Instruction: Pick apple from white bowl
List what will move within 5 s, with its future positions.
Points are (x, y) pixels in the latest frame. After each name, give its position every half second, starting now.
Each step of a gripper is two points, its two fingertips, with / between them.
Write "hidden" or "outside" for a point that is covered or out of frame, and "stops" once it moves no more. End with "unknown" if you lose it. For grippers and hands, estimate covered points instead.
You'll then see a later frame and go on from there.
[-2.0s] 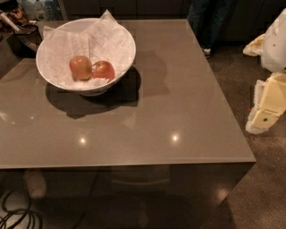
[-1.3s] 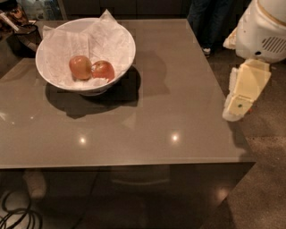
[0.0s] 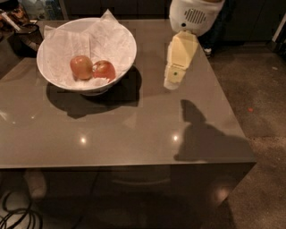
robot gripper: (170, 87)/(173, 26) (159, 82)/(163, 24) (142, 74)/(149, 22) (122, 64)/(133, 20) (107, 59)/(122, 21) (101, 58)/(119, 26) (95, 58)/(116, 30) (85, 59)/(111, 38) (81, 63)/(110, 44) (79, 66)/(109, 48) (78, 69)/(109, 51)

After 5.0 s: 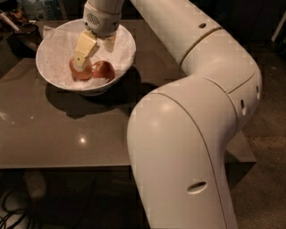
robot gripper: (78, 69)/(109, 51) (81, 71)/(111, 53) (82, 73)/(111, 55) (82, 75)/(111, 57) (83, 76)/(112, 58) (84, 78)/(113, 60) (87, 79)/(114, 61) (87, 80)/(114, 63) (88, 81)/(114, 64) (90, 80)/(110, 67) (91, 79)/(107, 67)

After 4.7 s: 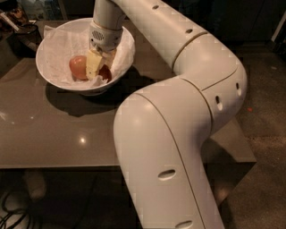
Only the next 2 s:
red apple with sticker: (101, 74) (100, 73) (100, 71) (99, 68) (97, 64)
robot gripper: (91, 79)/(108, 68) (90, 79)/(107, 67) (90, 76)/(106, 64) (89, 72)/(105, 59) (88, 68)/(104, 55)

